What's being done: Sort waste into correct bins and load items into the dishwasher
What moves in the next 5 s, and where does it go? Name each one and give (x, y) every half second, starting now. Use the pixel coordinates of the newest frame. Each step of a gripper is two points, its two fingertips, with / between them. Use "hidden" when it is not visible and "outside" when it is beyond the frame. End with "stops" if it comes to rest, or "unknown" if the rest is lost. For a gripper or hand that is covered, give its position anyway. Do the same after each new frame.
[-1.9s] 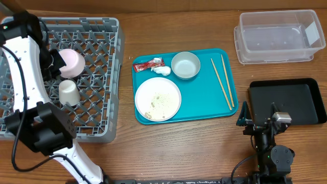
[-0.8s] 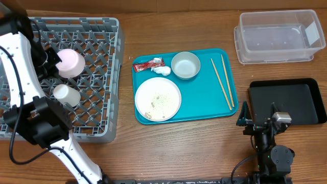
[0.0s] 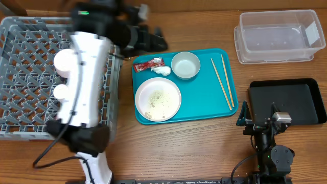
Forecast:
grey bowl: (185, 65) (185, 65) (185, 65) (185, 65) (185, 65) (186, 66) (185, 67) (163, 52) (141, 36) (91, 41) (51, 61)
robot's left gripper: (152, 52)/(173, 49) (194, 62)/(211, 68) (193, 68)/(204, 72) (192, 74)/(200, 77) (200, 68)/(200, 68) (191, 72)/(204, 77) (195, 76)/(198, 77) (201, 69)/(202, 69) (157, 29)/(157, 29) (83, 21)/(83, 21) (45, 51)/(45, 51)

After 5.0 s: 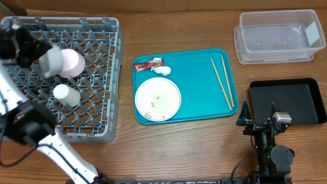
grey bowl: (51, 61) (50, 67) (36, 70) (38, 65) (41, 64) (44, 65) (45, 66) (40, 73) (35, 83) (37, 83) (38, 86)
robot's left gripper: (49, 49)/(49, 48) (38, 58)/(38, 58) (26, 67)/(26, 67) (33, 61)/(33, 60) (36, 62)/(36, 61) (43, 61)/(43, 61) (44, 64)/(44, 63) (33, 80)/(32, 75) (9, 94)/(8, 88) (36, 70)/(36, 70) (34, 78)/(34, 78)

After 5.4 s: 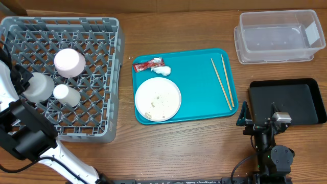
wooden chopstick: (221, 84) (221, 84) (221, 84) (221, 84) (221, 84) (221, 84) (221, 84) (221, 84) (221, 84) (216, 86) (206, 90)
robot's left gripper: (24, 91)/(24, 91) (32, 39)/(35, 32) (147, 50)/(167, 44) (160, 62)/(178, 65) (177, 79)/(201, 80) (196, 82)/(221, 82) (202, 71)/(226, 71) (210, 76)/(226, 76) (209, 79)/(223, 79) (212, 81)/(214, 81) (210, 84)/(210, 84)

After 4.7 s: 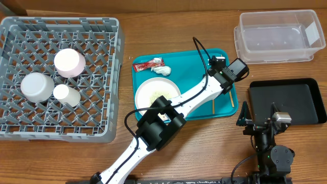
wooden chopstick: (213, 87) (202, 93) (155, 72) (112, 58) (104, 63) (107, 65) hidden hidden hidden hidden hidden
robot's left gripper: (213, 82)/(213, 82) (202, 87)/(202, 87) (169, 62)/(169, 62) (109, 53)/(109, 53) (106, 60)/(106, 60) (92, 60)/(112, 61) (99, 62)/(117, 60) (142, 56)/(160, 52) (216, 74)/(241, 79) (210, 70)/(237, 67) (205, 78)/(228, 75)

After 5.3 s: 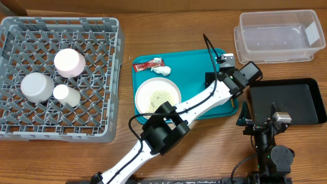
wooden chopstick: (227, 81) (227, 81) (218, 83) (213, 84) hidden hidden hidden (104, 62) (106, 68) stops
robot's left gripper: (209, 77)/(232, 75) (207, 81)/(228, 81) (214, 83)/(220, 83) (208, 80)/(208, 80) (151, 37)/(151, 37) (105, 52)/(105, 52) (103, 62)/(103, 62) (98, 58)/(108, 58) (105, 61)/(128, 57) (143, 64)/(164, 65) (164, 74)/(188, 78)

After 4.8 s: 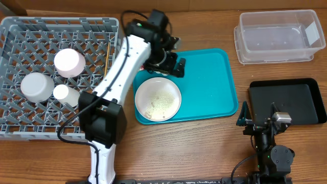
robot's left gripper: (162, 71)/(184, 75) (165, 76)/(190, 78) (124, 77)/(149, 74) (79, 85)/(102, 72) (76, 83)/(98, 70) (76, 75)/(97, 61) stops
robot's right gripper: (245, 102)/(271, 104) (245, 102)/(271, 104) (245, 102)/(271, 104) (242, 102)/(268, 102) (227, 125)/(242, 103) (229, 98)/(245, 81) (174, 93)/(196, 79) (134, 116)/(148, 100) (136, 119)/(145, 111) (141, 118)/(147, 112) (138, 121)/(144, 115)

